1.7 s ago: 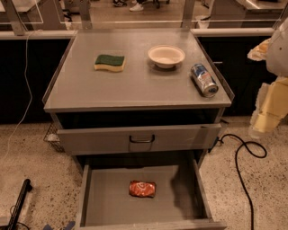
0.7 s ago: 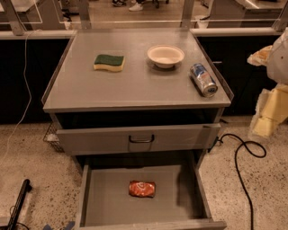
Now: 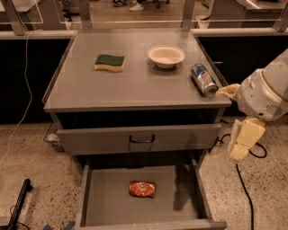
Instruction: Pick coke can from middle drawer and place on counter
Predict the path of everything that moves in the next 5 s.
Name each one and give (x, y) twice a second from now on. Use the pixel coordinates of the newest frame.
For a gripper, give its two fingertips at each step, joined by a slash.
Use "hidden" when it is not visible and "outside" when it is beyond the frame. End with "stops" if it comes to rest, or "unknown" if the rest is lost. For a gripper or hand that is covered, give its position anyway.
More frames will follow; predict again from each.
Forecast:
robot gripper: (217, 92)/(232, 161) (206, 101)/(222, 165) (190, 117)/(204, 178) (177, 136)/(187, 197) (172, 155)/(180, 215) (168, 169)/(171, 224) (166, 171)/(165, 223) (167, 168)/(163, 217) (165, 169)/(160, 217) (160, 171)/(152, 218) (156, 172)/(147, 217)

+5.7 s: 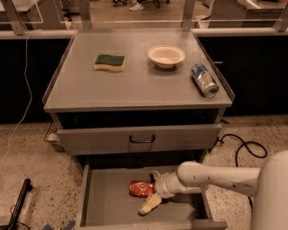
red coke can: (143, 189) (143, 189) (142, 189) (142, 187) (141, 187) (141, 189) (145, 190) (148, 185) (147, 172) (146, 158) (146, 145)
robot gripper: (153, 172)/(142, 212) (151, 175)/(141, 210) (150, 176)/(142, 200) (150, 177)/(142, 197) (150, 178)/(142, 197) (150, 180)/(143, 199) (153, 180)/(148, 201) (155, 175)/(152, 198) (154, 159)/(152, 184) (152, 144)/(152, 171) (152, 130)/(153, 158)

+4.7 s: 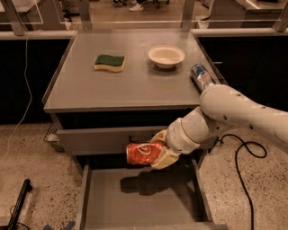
red coke can: (145, 153) (146, 141) (147, 128) (144, 109) (133, 78) (133, 64) (134, 51) (132, 63) (130, 76) (129, 80) (129, 80)
robot gripper: (152, 139)/(152, 166) (152, 126)/(153, 154) (153, 113)/(154, 142) (151, 95)/(151, 123) (144, 64)/(141, 91) (145, 54)/(140, 79) (147, 43)/(138, 66) (144, 53)/(137, 78) (142, 65)/(136, 90) (141, 67)/(135, 93) (141, 67)/(135, 93)

